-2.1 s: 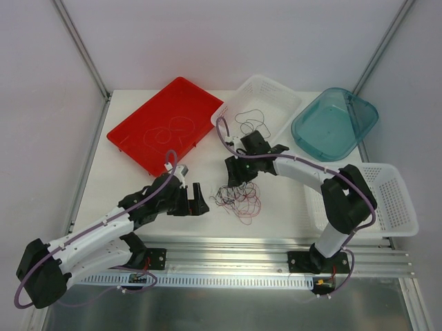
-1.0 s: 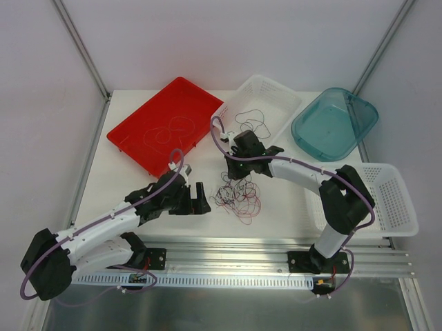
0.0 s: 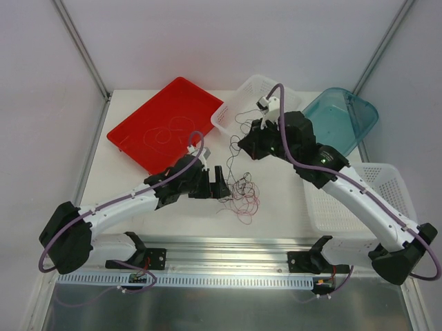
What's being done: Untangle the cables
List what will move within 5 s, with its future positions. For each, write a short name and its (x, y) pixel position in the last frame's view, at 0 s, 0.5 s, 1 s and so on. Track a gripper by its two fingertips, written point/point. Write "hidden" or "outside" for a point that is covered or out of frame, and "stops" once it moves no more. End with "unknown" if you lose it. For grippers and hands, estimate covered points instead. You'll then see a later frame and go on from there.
black cable: (233, 164) (238, 148) (258, 132) (270, 124) (265, 91) (261, 110) (266, 122) stops
red cable: (242, 203) (234, 198) (230, 197) (225, 196) stops
coiled white cable: (238, 190) (235, 186) (233, 182) (229, 181) (227, 181) (227, 181) (227, 181) (227, 181) (227, 180) (226, 170) (232, 150)
wavy white cable: (227, 194) (220, 190) (211, 187) (201, 187) (192, 186) stops
dark brown cable: (229, 192) (224, 189) (216, 187) (208, 187) (204, 188) stops
dark brown cable: (244, 185) (242, 181) (239, 181) (236, 181) stops
robot's left gripper: (209, 192)/(230, 192) (218, 188)/(239, 186) (211, 189)/(228, 185) (192, 195)/(211, 189) (187, 179)/(208, 178) (197, 159)/(217, 166) (193, 165)/(214, 171) (191, 167)/(212, 172) (190, 167)/(211, 171) (190, 168)/(212, 172) (193, 172)/(214, 176)
robot's right gripper: (239, 143)/(239, 143) (251, 123)/(251, 123) (272, 115)/(272, 115) (295, 98)/(295, 98) (281, 69)/(281, 69) (268, 82)/(275, 83) (250, 128)/(266, 127) (229, 160)/(239, 160) (229, 174)/(233, 174) (228, 164)/(228, 164) (236, 135)/(236, 135)

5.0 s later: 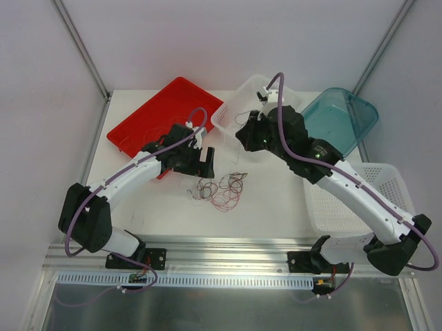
coiled white cable: (233, 149) (298, 134) (327, 137) (319, 141) stops
wavy white cable: (192, 186) (192, 186) (192, 186) (192, 186) (192, 186) (192, 186) (192, 186) (192, 186) (192, 186) (188, 180) (169, 153)
robot's left gripper: (193, 172)/(214, 176) (193, 172)/(214, 176) (193, 172)/(214, 176) (193, 172)/(214, 176) (193, 177)/(214, 178) (174, 192)/(194, 185) (173, 186)/(186, 176) (176, 191)/(185, 182) (179, 188)/(181, 187) (177, 177)/(177, 177) (161, 144)/(162, 144)
robot's right gripper: (238, 133)/(238, 133) (306, 108)/(306, 108) (347, 106)/(347, 106) (322, 108)/(341, 116) (256, 157)/(273, 155) (238, 180)/(254, 175) (237, 186)/(254, 180) (237, 189)/(254, 183) (234, 190)/(250, 184) (212, 190)/(226, 184) (220, 198)/(226, 198)

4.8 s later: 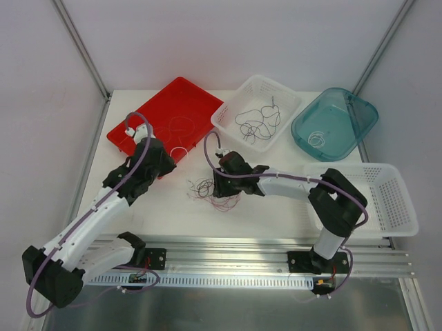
red cable: (222, 196) (223, 191) (241, 195) (246, 196) stops
wavy white cable: (181, 165) (151, 138) (122, 131) (160, 139) (200, 149) (210, 150) (211, 148) (209, 147) (210, 147) (212, 148) (215, 149)
dark brown cable: (203, 188) (186, 186) (175, 187) stops
dark brown cable: hidden (233, 182) (244, 180) stops
robot's left gripper: (172, 160)/(172, 159) (131, 124)/(132, 124) (98, 115)/(99, 115) (149, 123)/(149, 123) (195, 142)/(195, 142) (202, 141)/(203, 141) (203, 140)/(204, 140) (202, 138)/(202, 138) (202, 139)/(203, 139) (205, 140)/(205, 140) (208, 141)/(208, 141)
robot's right gripper: (214, 194)/(220, 193) (232, 196)/(237, 195) (260, 192)/(265, 193) (250, 175)/(262, 174) (222, 175)/(234, 169) (211, 177)/(219, 173) (209, 177)/(214, 175) (212, 176)/(212, 176) (210, 178)/(213, 176) (209, 176)/(216, 172) (207, 173)/(214, 170)

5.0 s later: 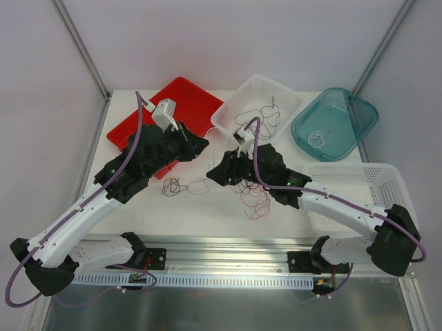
wavy white cable: (215, 149) (217, 151) (258, 139) (305, 125) (325, 127) (325, 130) (324, 133) stops
dark brown cable: (173, 187) (173, 187) (173, 187) (173, 187) (173, 187) (173, 187) (173, 187) (173, 187) (173, 185) (170, 167) (173, 154)
robot's left gripper: (207, 141)/(208, 141) (209, 141)/(210, 141) (192, 142)/(213, 141) (181, 149)/(205, 153) (184, 157)/(206, 164) (184, 159)/(207, 166) (176, 171)/(200, 171) (159, 180)/(181, 177) (169, 185)/(170, 185) (172, 174)/(173, 174) (165, 142)/(166, 142)
robot's right gripper: (207, 174)/(214, 171) (209, 170)/(209, 170) (242, 161)/(242, 161) (315, 114)/(315, 114) (330, 112)/(339, 118) (301, 122)/(319, 130) (252, 173)/(268, 170) (250, 190)/(265, 185) (253, 193)/(269, 188) (245, 189)/(259, 183) (234, 189)/(246, 182)

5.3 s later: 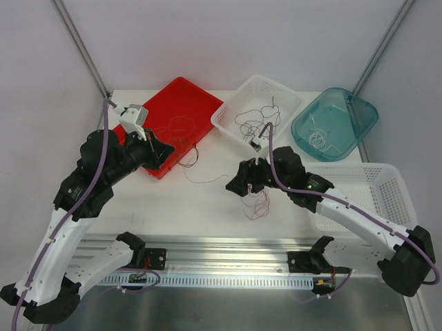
dark brown cable: (184, 153) (160, 134) (160, 134) (200, 161) (221, 171) (233, 175) (299, 174) (343, 194) (346, 204) (348, 207) (350, 210)
robot's left gripper: (173, 146)/(174, 146) (135, 116)/(136, 116) (148, 125)/(149, 125) (196, 157)/(197, 157) (216, 162)/(217, 163) (208, 161)/(224, 170) (184, 157)/(208, 163) (174, 156)/(199, 163) (173, 160)/(197, 167) stops
robot's right gripper: (226, 186)/(239, 179) (216, 186)/(228, 178) (216, 188)/(228, 179) (215, 172)/(229, 162) (216, 168)/(226, 163) (233, 169)/(233, 169) (307, 171)/(307, 171) (352, 188)/(362, 198) (316, 169)/(336, 180) (261, 164)/(279, 167) (249, 166)/(260, 168)

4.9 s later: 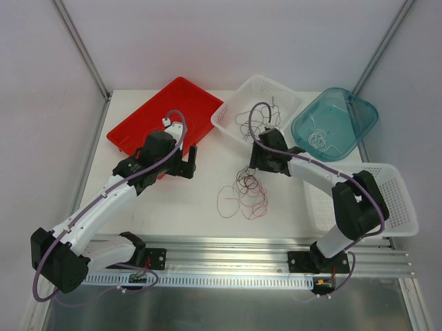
red cable: (247, 199) (247, 199) (231, 189) (229, 188) (233, 191) (235, 193) (234, 194) (233, 194) (229, 195) (226, 196) (225, 196)
dark brown cable: (247, 179) (245, 180) (229, 160) (226, 154) (228, 153) (230, 154) (234, 155) (242, 157) (271, 165) (300, 173) (314, 177)
robot's left gripper: (171, 160)/(195, 167) (169, 160)/(193, 166) (169, 161)/(193, 167) (169, 161)/(193, 167) (183, 165)/(203, 171) (211, 174)/(228, 186) (224, 173)/(238, 182) (224, 171)/(224, 172) (204, 177)/(204, 177) (211, 186)/(212, 186) (212, 189)/(212, 189)
robot's right gripper: (251, 165)/(263, 167) (249, 170)/(250, 170) (233, 146)/(233, 146) (230, 134)/(230, 134) (234, 132)/(234, 132) (235, 140)/(235, 140) (232, 144)/(232, 144) (255, 141)/(255, 141) (318, 145)/(318, 145) (331, 160)/(331, 160) (347, 170)/(347, 170)

